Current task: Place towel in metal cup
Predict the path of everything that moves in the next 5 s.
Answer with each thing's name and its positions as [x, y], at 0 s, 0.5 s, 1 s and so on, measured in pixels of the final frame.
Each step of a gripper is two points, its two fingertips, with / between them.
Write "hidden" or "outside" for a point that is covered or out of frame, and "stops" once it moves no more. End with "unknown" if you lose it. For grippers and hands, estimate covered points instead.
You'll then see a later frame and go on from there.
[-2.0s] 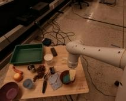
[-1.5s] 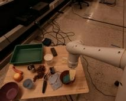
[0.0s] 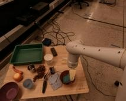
grey-blue towel: [55, 81] [55, 81] [55, 81] [55, 81] [55, 81] [55, 81] [55, 81] [55, 81] [55, 81] [55, 80] [52, 72]
robot's right gripper: [71, 79]/[68, 67] [64, 78]/[60, 66] [58, 77]/[54, 65] [56, 79]/[53, 67] [52, 87]/[47, 75] [53, 89]/[49, 76] [56, 89]/[50, 77] [56, 88]/[52, 80] [54, 84]/[53, 83] [54, 82]/[53, 81] [50, 72]/[50, 71]

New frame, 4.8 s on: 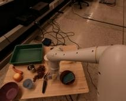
grey-blue towel: [54, 76] [50, 64] [45, 60] [39, 62] [33, 63] [31, 65] [30, 66] [30, 67] [29, 68] [29, 68] [30, 67]
robot's right gripper: [52, 77]/[51, 76] [49, 64]/[49, 63] [47, 59]/[47, 58] [46, 59]/[45, 58] [33, 62]/[32, 62] [30, 65]/[29, 65] [28, 66]/[27, 65] [27, 67]/[27, 66] [27, 68]/[26, 67] [26, 68]/[26, 67] [27, 67]/[27, 66]

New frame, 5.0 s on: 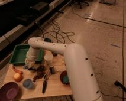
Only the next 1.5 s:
robot's right gripper: [27, 67]/[27, 66] [27, 67]/[27, 66] [31, 69]/[24, 63] [32, 69]/[23, 61]

